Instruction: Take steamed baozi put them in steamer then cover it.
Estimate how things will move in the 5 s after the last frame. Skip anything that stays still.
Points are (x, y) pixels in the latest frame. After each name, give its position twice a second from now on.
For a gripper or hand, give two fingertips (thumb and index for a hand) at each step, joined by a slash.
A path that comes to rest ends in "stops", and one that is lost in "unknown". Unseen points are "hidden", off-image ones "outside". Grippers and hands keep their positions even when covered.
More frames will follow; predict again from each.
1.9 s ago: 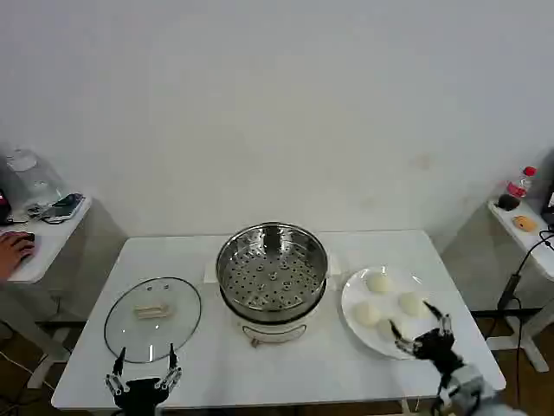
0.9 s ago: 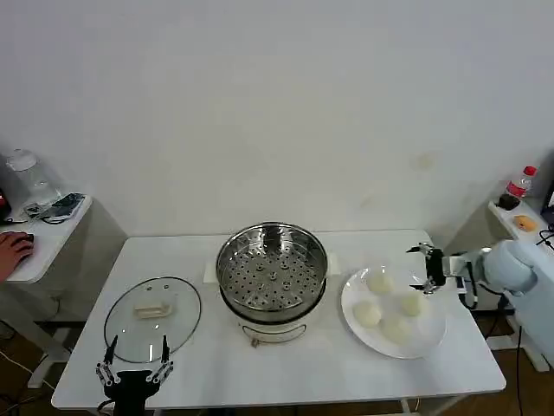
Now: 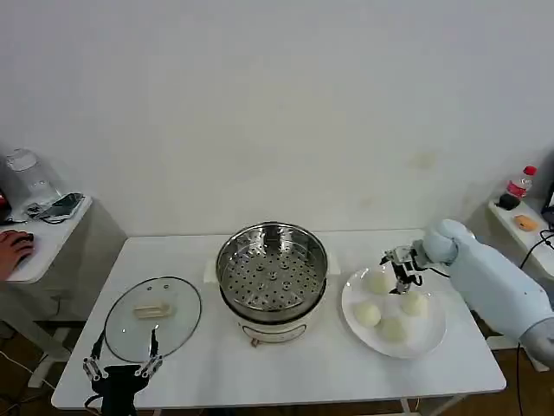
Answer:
white baozi: (379, 283) (379, 283) (370, 261) (361, 239) (334, 219) (289, 220) (268, 240) (267, 247) stops
robot's left gripper: (110, 327)/(153, 326) (109, 327)/(153, 326) (107, 327)/(151, 326) (110, 327)/(153, 326) (106, 326)/(149, 325) (99, 325)/(143, 323) (93, 326)/(137, 323) (91, 326)/(135, 323) (90, 326)/(134, 323) (95, 322)/(139, 319) (109, 312)/(153, 312)
robot's right gripper: (385, 294)/(378, 270) (382, 296)/(375, 275) (380, 292)/(375, 274) (371, 267)/(364, 248) (337, 220)/(328, 200) (288, 237)/(273, 219) (273, 251)/(255, 239) (276, 254)/(257, 246) (277, 258)/(253, 248) (278, 242)/(254, 228) (353, 237)/(333, 213)

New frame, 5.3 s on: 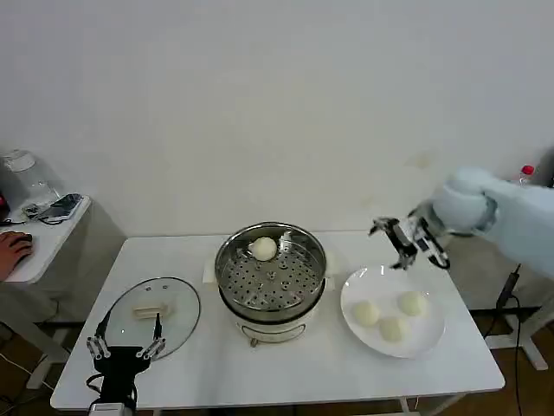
white baozi: (367, 314) (367, 314) (367, 314) (366, 313) (365, 309) (371, 279) (338, 236) (302, 240) (267, 255) (240, 268) (241, 269)
robot's left gripper: (116, 308)/(158, 309) (111, 310)/(154, 311) (106, 313)/(148, 313) (104, 313)/(147, 313) (104, 313)/(147, 313) (105, 310)/(148, 311) (103, 304)/(147, 305) (93, 301)/(137, 301) stops
robot's right gripper: (385, 271)/(368, 244) (387, 313)/(374, 286) (373, 324)/(362, 298) (366, 330)/(356, 305) (364, 325)/(355, 305) (373, 297)/(365, 276) (340, 247)/(333, 224) (270, 260)/(265, 237) (241, 279)/(238, 256) (236, 286)/(232, 259) (240, 280)/(237, 253)

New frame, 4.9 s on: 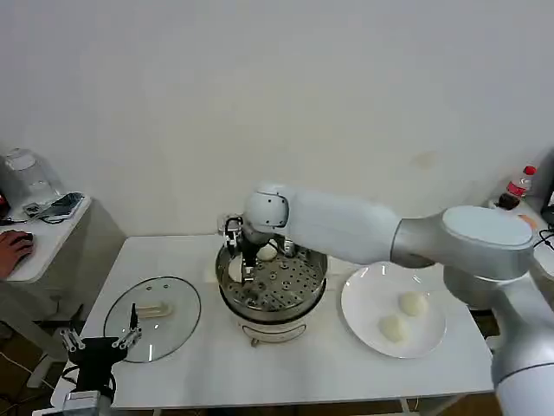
white baozi: (394, 328) (394, 328) (394, 328) (394, 328) (394, 328) (394, 328) (395, 327) (394, 301) (360, 249) (317, 241) (283, 268)
robot's left gripper: (89, 300)/(134, 300) (94, 298)/(138, 299) (106, 302)/(149, 304) (110, 309)/(152, 310) (108, 312)/(150, 313) (104, 312)/(147, 313) (104, 312)/(146, 313) (101, 311)/(143, 311) (101, 308)/(144, 309) (95, 312)/(138, 312) (91, 315)/(134, 314)
robot's right gripper: (238, 284)/(234, 257) (285, 260)/(277, 232) (375, 284)/(363, 254) (409, 326)/(396, 297) (414, 346)/(401, 318) (400, 347)/(389, 319) (394, 343)/(386, 321) (398, 328)/(390, 307) (365, 257)/(359, 235) (298, 251)/(287, 229) (275, 286)/(258, 269)

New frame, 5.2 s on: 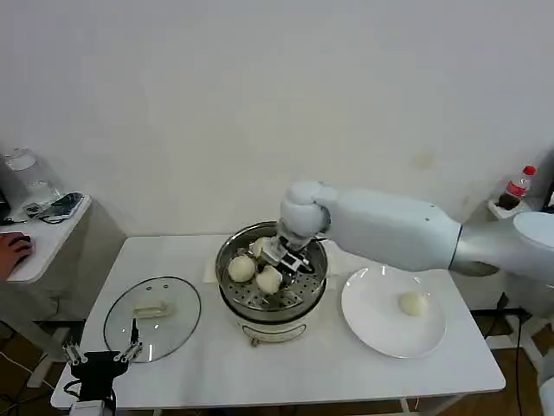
white baozi: (269, 279) (270, 285) (270, 290) stops
white baozi: (413, 303) (413, 303) (413, 303) (413, 303) (413, 303) (413, 303) (413, 303) (413, 303) (413, 303) (412, 289) (364, 234)
robot's left gripper: (91, 315)/(134, 315) (90, 315)/(134, 314) (89, 314)/(133, 313) (95, 306)/(138, 307) (109, 302)/(151, 304) (109, 308)/(150, 310) (104, 311)/(146, 312) (104, 310)/(146, 311) (104, 310)/(145, 311) (101, 308)/(143, 309) (99, 303)/(141, 305)
robot's right gripper: (276, 295)/(258, 280) (279, 304)/(259, 291) (282, 304)/(256, 289) (301, 269)/(280, 245) (387, 269)/(375, 241) (422, 306)/(411, 279) (421, 316)/(412, 290) (416, 320)/(408, 295) (414, 318)/(408, 298) (415, 305)/(409, 285) (373, 245)/(368, 223)

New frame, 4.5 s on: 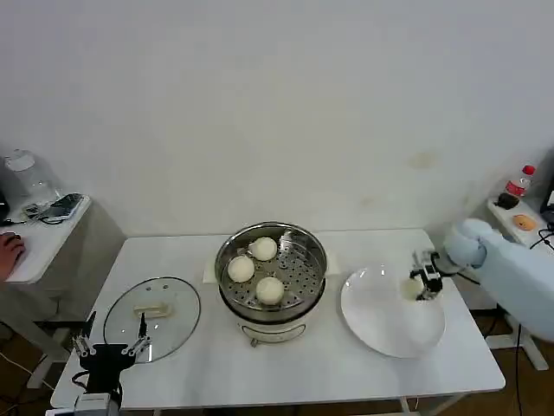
white baozi: (412, 289) (364, 234) (308, 234) (289, 254) (291, 263) stops
black computer mouse: (11, 244) (12, 244) (12, 244) (14, 244) (15, 244) (15, 244) (15, 244) (15, 244) (21, 243) stops
human hand: (0, 238)/(14, 234) (0, 238)/(15, 233) (0, 238)/(15, 233) (0, 238)/(17, 232) (0, 237)/(17, 233) (0, 237)/(17, 233) (0, 237)/(17, 233) (0, 237)/(18, 233) (1, 237)/(24, 233) stops
robot's left gripper: (101, 308)/(143, 309) (99, 303)/(141, 305) (92, 303)/(136, 303) (91, 302)/(134, 302) (91, 302)/(134, 302) (90, 302)/(134, 302) (92, 301)/(135, 301) (91, 303)/(134, 303) (92, 304)/(135, 305) (107, 309)/(142, 320) (144, 311)/(161, 328)
robot's right gripper: (415, 305)/(409, 285) (373, 245)/(368, 223) (308, 246)/(304, 222) (285, 271)/(284, 249) (291, 278)/(290, 256) (294, 279)/(293, 252) (294, 264)/(294, 236) (292, 235)/(300, 206) (316, 216)/(340, 192) (393, 246)/(428, 234) (423, 272)/(460, 265)

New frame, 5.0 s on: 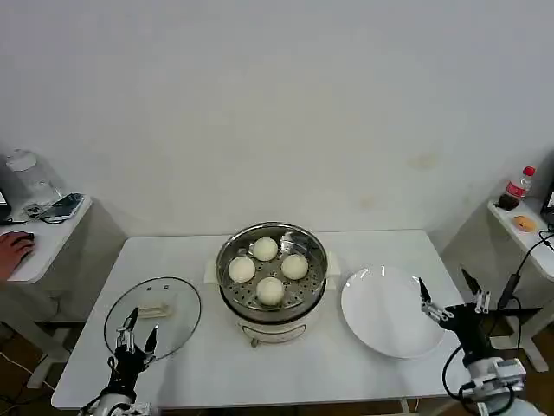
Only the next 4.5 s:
glass lid with cream handle: (152, 320) (152, 320) (152, 320) (152, 320) (151, 318) (139, 311) (125, 302) (132, 277) (182, 266) (232, 254)
robot's left gripper: (144, 311)/(161, 328) (146, 299)/(157, 318) (147, 290)/(157, 308) (148, 286)/(155, 299) (153, 294)/(153, 294) (151, 292)/(151, 292) (128, 279)/(128, 279) (132, 253)/(132, 253) (174, 231)/(174, 231) (234, 222)/(234, 222)
robot's right gripper: (423, 272)/(460, 265) (428, 288)/(465, 282) (431, 294)/(469, 289) (433, 298)/(470, 292) (431, 300)/(468, 294) (427, 299)/(465, 293) (421, 299)/(458, 292) (412, 301)/(447, 293) (396, 304)/(429, 296) (388, 308)/(420, 300)

